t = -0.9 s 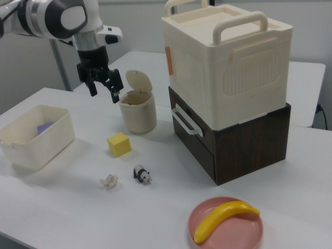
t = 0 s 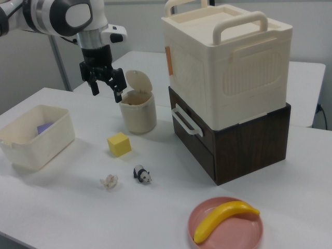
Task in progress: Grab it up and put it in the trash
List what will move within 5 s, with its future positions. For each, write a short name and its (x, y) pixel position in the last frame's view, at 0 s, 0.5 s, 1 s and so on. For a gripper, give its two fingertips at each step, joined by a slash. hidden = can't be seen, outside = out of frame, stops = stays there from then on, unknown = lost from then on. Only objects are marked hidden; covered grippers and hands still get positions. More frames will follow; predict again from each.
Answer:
crumpled white paper: (109, 182) (109, 182) (109, 182) (109, 182) (109, 182) (109, 182) (109, 178) (109, 173) (109, 124) (121, 102) (132, 89)
gripper: (119, 102)/(99, 95) (114, 110)/(93, 103) (115, 132)/(96, 124) (109, 167)/(95, 154) (114, 180)/(101, 166) (114, 185)/(101, 171) (114, 182)/(109, 176) (114, 174)/(112, 172) (116, 122)/(113, 121) (122, 87)/(119, 86) (136, 91)/(133, 91)

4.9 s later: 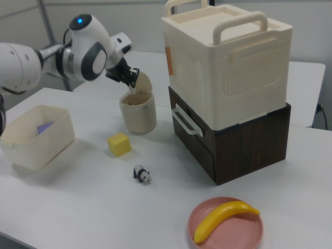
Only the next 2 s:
gripper: (135, 87)/(132, 87) (139, 99)/(132, 100) (145, 82)/(126, 85) (124, 92)/(103, 92) (111, 99)/(91, 97)

